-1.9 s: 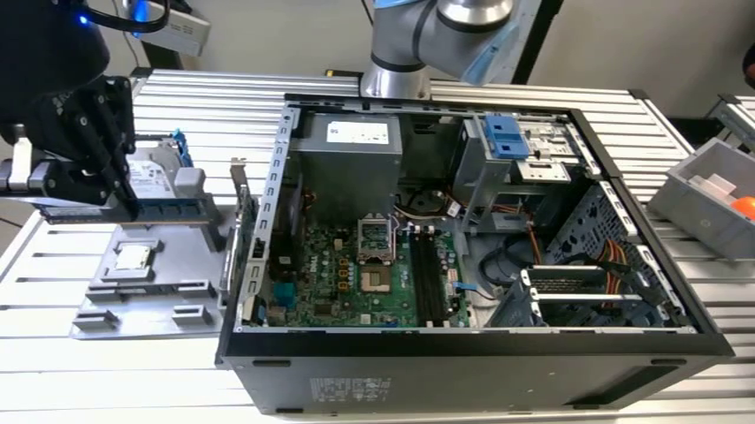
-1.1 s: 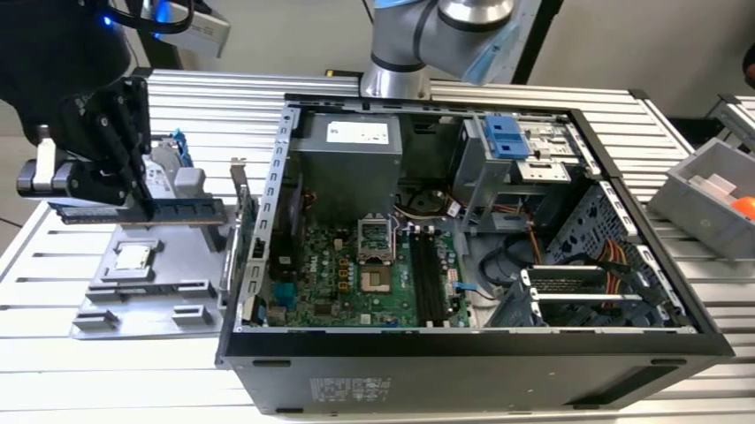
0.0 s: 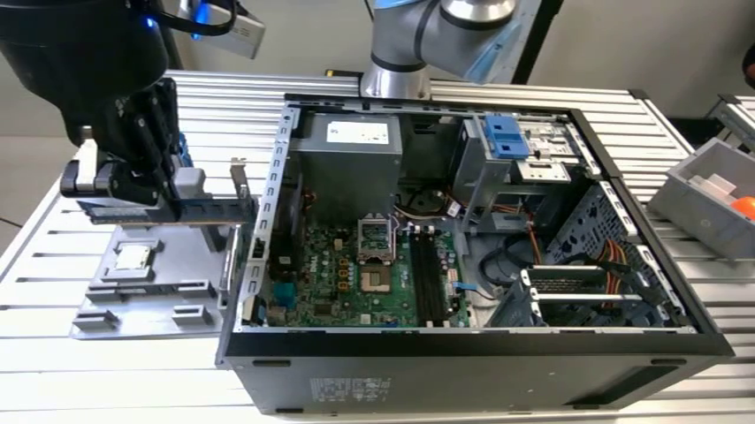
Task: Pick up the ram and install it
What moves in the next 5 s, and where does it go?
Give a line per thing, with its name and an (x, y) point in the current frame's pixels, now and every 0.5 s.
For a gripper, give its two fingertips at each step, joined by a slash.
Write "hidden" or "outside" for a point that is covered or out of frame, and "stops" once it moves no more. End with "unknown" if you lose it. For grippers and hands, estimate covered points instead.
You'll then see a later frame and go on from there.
blue RAM stick: (170, 212) (177, 212) (185, 212) (193, 212) (201, 212) (209, 212) (217, 212) (223, 212) (230, 212) (236, 212) (242, 212)
gripper: (169, 215)/(169, 215) (177, 215)/(177, 215) (185, 215)/(185, 215) (194, 215)/(194, 215) (203, 215)/(203, 215) (212, 215)/(212, 215) (219, 215)/(219, 215) (225, 216)/(225, 216) (231, 216)/(231, 216) (237, 216)/(237, 216) (243, 216)/(243, 216)

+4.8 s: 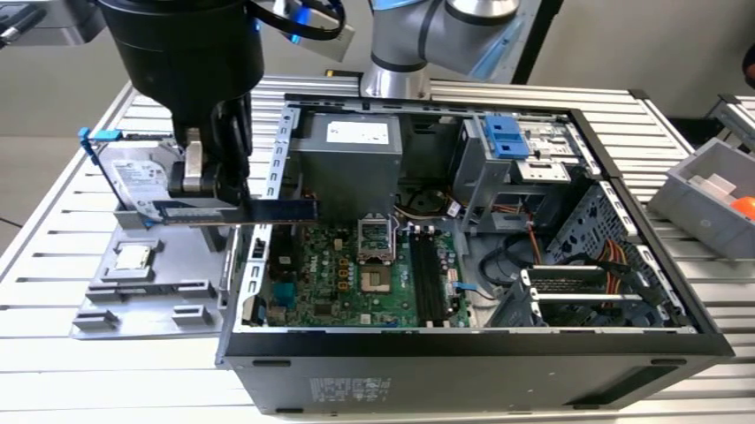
blue RAM stick: (239, 212) (245, 212) (251, 212) (257, 212) (264, 213) (270, 213) (278, 213) (284, 213) (290, 213) (295, 213) (300, 213)
gripper: (241, 216)/(241, 216) (246, 216)/(246, 216) (252, 216)/(252, 216) (258, 216)/(258, 216) (265, 216)/(265, 216) (272, 216)/(272, 216) (279, 216)/(279, 216) (286, 216)/(286, 216) (292, 216)/(292, 216) (297, 216)/(297, 216) (301, 216)/(301, 216)

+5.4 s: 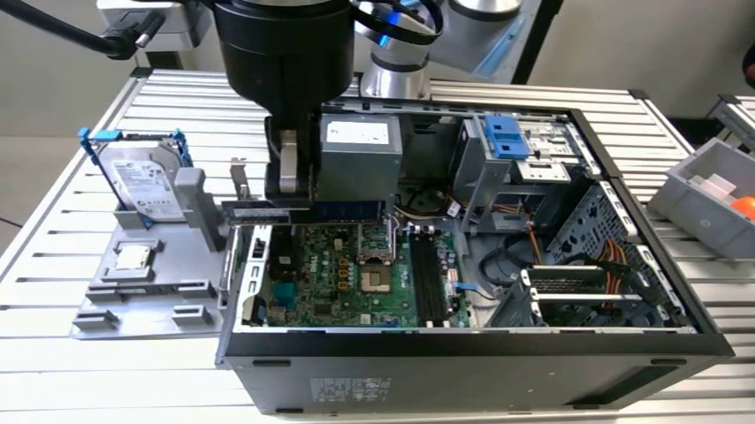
blue RAM stick: (303, 213) (309, 213) (317, 213) (326, 213) (330, 213) (335, 213) (345, 212) (354, 212) (365, 212) (376, 212) (387, 211)
gripper: (305, 216)/(305, 216) (309, 216)/(309, 216) (318, 216)/(318, 216) (329, 216)/(329, 216) (332, 216)/(332, 216) (335, 216)/(335, 216) (344, 216)/(344, 216) (355, 216)/(355, 216) (365, 215)/(365, 215) (376, 215)/(376, 215) (385, 215)/(385, 215)

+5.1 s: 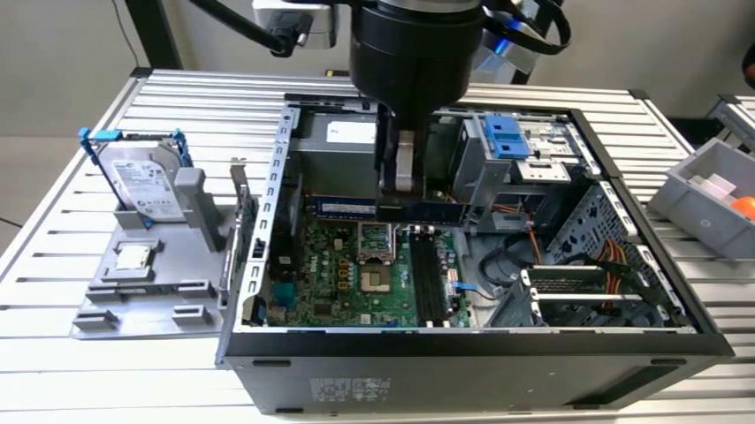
blue RAM stick: (389, 211) (399, 211) (409, 211) (416, 210) (423, 208) (429, 203) (433, 193) (437, 187) (441, 180) (445, 173) (446, 167)
gripper: (387, 215)/(387, 215) (397, 214)/(397, 214) (405, 214)/(405, 214) (413, 214)/(413, 214) (420, 213)/(420, 213) (427, 208)/(427, 208) (430, 197)/(430, 197) (435, 191)/(435, 191) (439, 186)/(439, 186) (441, 179)/(441, 179) (443, 172)/(443, 172)

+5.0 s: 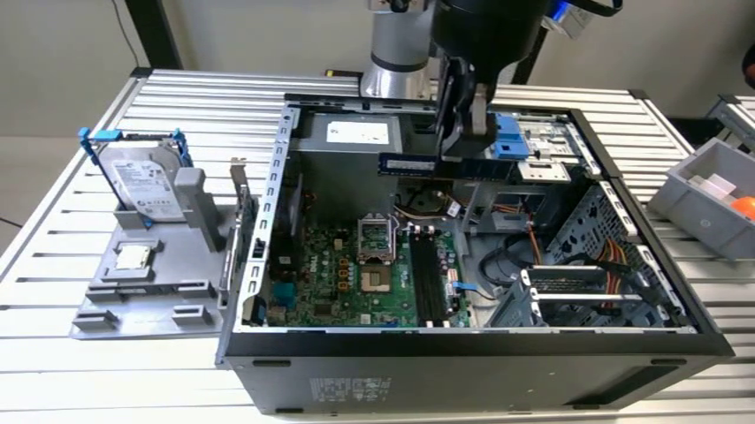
blue RAM stick: (446, 167) (452, 166) (458, 165) (465, 166) (468, 165) stops
gripper: (443, 172)/(443, 172) (449, 170)/(449, 170) (455, 170)/(455, 170) (461, 170)/(461, 170) (465, 170)/(465, 170) stops

